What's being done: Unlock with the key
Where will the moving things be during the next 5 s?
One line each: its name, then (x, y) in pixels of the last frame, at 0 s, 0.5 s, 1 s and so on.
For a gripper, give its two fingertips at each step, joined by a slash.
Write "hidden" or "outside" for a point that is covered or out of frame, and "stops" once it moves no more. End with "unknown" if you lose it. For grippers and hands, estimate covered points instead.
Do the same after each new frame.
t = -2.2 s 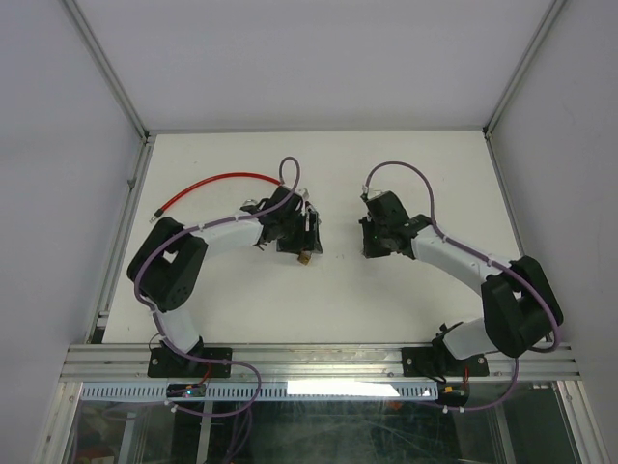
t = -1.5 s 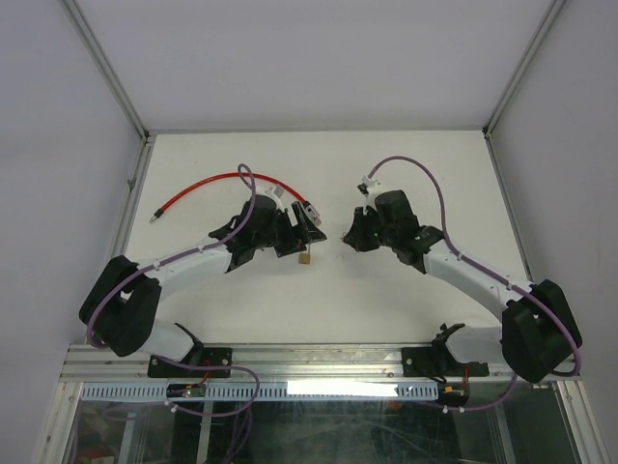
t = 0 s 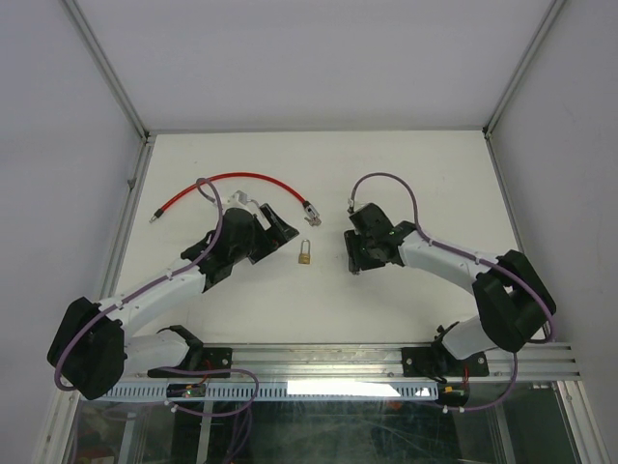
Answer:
small silver keys: (354, 271) hidden hidden (338, 256) (319, 246) (311, 245) (308, 244) stops
robot's left gripper: (274, 246)/(296, 231) (274, 246)/(296, 231) (277, 247)/(298, 232) (291, 245)/(307, 234) (302, 242)/(311, 235) (304, 238)/(308, 235) (302, 238)/(304, 236) (300, 239)/(305, 234) (293, 234)/(296, 230) stops
robot's right gripper: (351, 268)/(362, 266) (353, 273)/(360, 272) (355, 271)/(355, 271) (341, 258)/(341, 258) (321, 252)/(321, 252) (309, 245)/(309, 245) (308, 246)/(308, 246) stops

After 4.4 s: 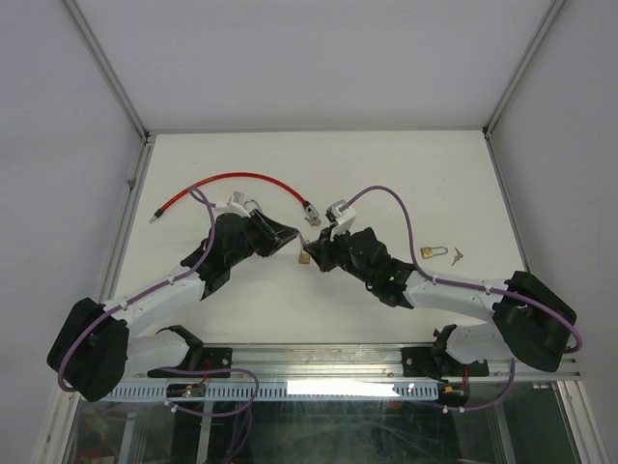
small silver keys: (303, 241) (303, 242) (302, 239) (297, 229) (299, 226) (299, 227) (299, 228) (300, 231) (309, 237) (329, 244) (342, 249)
robot's left gripper: (294, 233)/(296, 230) (296, 233)/(297, 232) (295, 230)/(296, 230) (292, 217)/(292, 217) (296, 212)/(297, 212) (295, 210)/(296, 210) (295, 210)/(296, 210) (295, 211)/(295, 211) (287, 216)/(298, 216) (277, 233)/(303, 227) (274, 247)/(306, 243)
robot's right gripper: (305, 246)/(305, 246) (305, 246)/(305, 246) (303, 248)/(307, 246) (309, 236)/(322, 228) (300, 229)/(308, 222) (299, 226)/(301, 223) (297, 225)/(299, 222) (299, 223)/(299, 223) (307, 234)/(307, 234) (329, 242)/(329, 242) (344, 245)/(344, 245)

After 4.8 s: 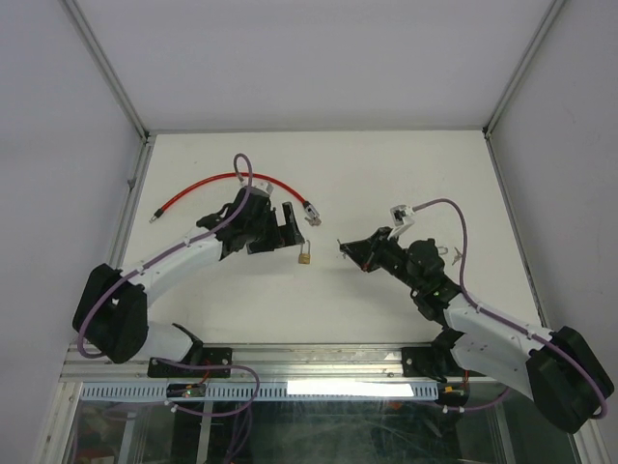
small brass padlock: (304, 252) (304, 252) (304, 252) (302, 253) (300, 252) (304, 240) stops
small silver keys: (341, 248) (346, 251) (347, 251) (348, 252) (347, 252) (330, 258) (321, 254) (317, 252) stops
robot's left gripper: (273, 247)/(303, 240) (282, 251)/(313, 252) (288, 256)/(311, 258) (294, 257)/(306, 259) (299, 258)/(307, 256) (303, 244)/(311, 238) stops
robot's right gripper: (342, 244)/(342, 244) (347, 248)/(347, 248) (349, 249)/(349, 249) (349, 251)/(349, 251) (347, 250)/(347, 250) (331, 256)/(331, 256) (320, 252)/(320, 252) (316, 251)/(316, 251) stops

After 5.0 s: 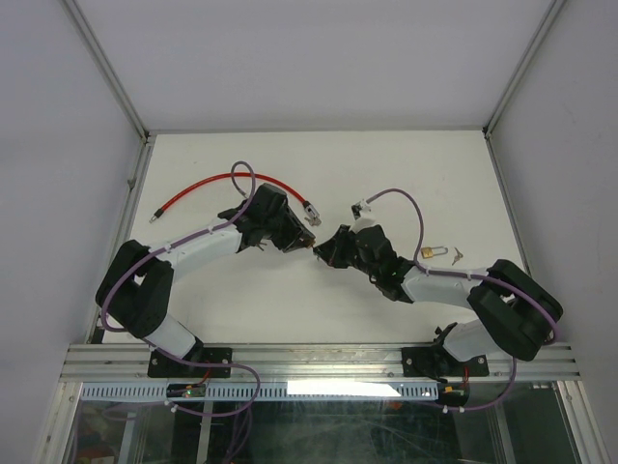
small brass padlock: (307, 240) (308, 240) (311, 236) (312, 226) (311, 222) (310, 227) (310, 230) stops
small silver keys: (316, 252) (316, 250) (319, 245) (321, 234) (320, 232) (319, 238) (319, 241) stops
robot's left gripper: (306, 243)/(313, 237) (307, 243)/(313, 237) (311, 240)/(317, 234) (311, 229)/(316, 223) (313, 221)/(317, 215) (311, 232)/(315, 226) (309, 235)/(313, 229) (309, 235)/(314, 228) (309, 236)/(313, 229) stops
robot's right gripper: (315, 248)/(315, 248) (316, 246)/(316, 246) (317, 239)/(317, 239) (319, 229)/(319, 229) (320, 221)/(320, 221) (320, 233)/(323, 233) (317, 244)/(322, 243) (317, 246)/(321, 245) (316, 239)/(318, 238) (314, 240)/(315, 240) (314, 242)/(314, 242)

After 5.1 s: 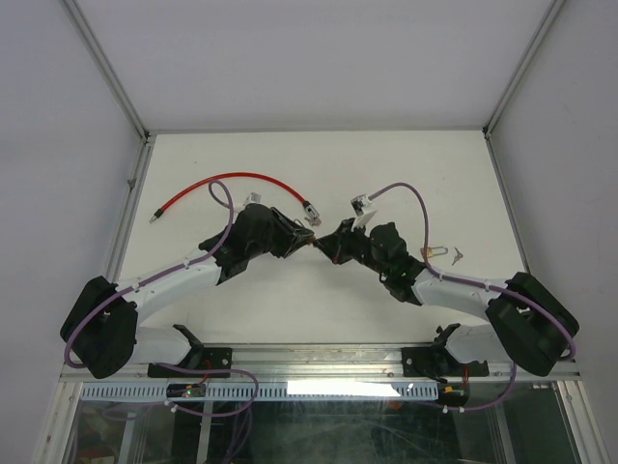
small brass padlock: (307, 234) (306, 226) (303, 218) (302, 223) (309, 235) (315, 243) (319, 247) (324, 254) (324, 264) (315, 271) (312, 270)
small silver keys: (315, 243) (315, 237) (314, 232) (308, 240) (309, 252) (314, 259) (319, 263) (324, 272) (321, 280) (316, 283) (313, 281)
robot's left gripper: (307, 239)/(312, 233) (304, 232)/(309, 226) (305, 221)/(308, 217) (299, 225)/(305, 223) (309, 240)/(316, 243) (311, 244)/(318, 248) (297, 237)/(317, 243) (297, 245)/(320, 250) (292, 249)/(313, 247) (279, 243)/(300, 239) (270, 245)/(295, 239)
robot's right gripper: (314, 242)/(314, 242) (311, 232)/(311, 232) (312, 223)/(312, 223) (319, 230)/(323, 229) (314, 222)/(326, 217) (312, 229)/(317, 227) (316, 233)/(316, 233) (323, 239)/(323, 239) (325, 257)/(325, 257) (306, 257)/(306, 257) (305, 251)/(322, 249)

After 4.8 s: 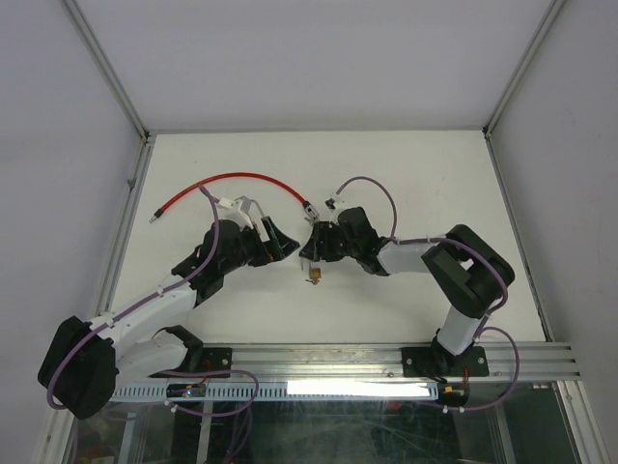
small brass padlock: hidden hidden (434, 252) (434, 252) (417, 248) (364, 251) (343, 256) (337, 257) stops
robot's left gripper: (275, 248)/(297, 243) (253, 221)/(283, 216) (216, 215)/(253, 211) (201, 216)/(237, 210) (199, 217)/(235, 209) (200, 217)/(235, 210) (199, 218)/(235, 210) (199, 218)/(234, 210) (196, 217)/(231, 208) (192, 216)/(227, 207) (192, 215)/(227, 206)
robot's right gripper: (301, 253)/(313, 252) (340, 238)/(368, 239) (409, 232)/(439, 247) (422, 240)/(444, 257) (413, 245)/(422, 250) (349, 253)/(357, 252) (334, 262)/(342, 258) (332, 263)/(352, 255) (398, 234)/(420, 237) (452, 243)/(465, 252) (456, 250)/(462, 255)

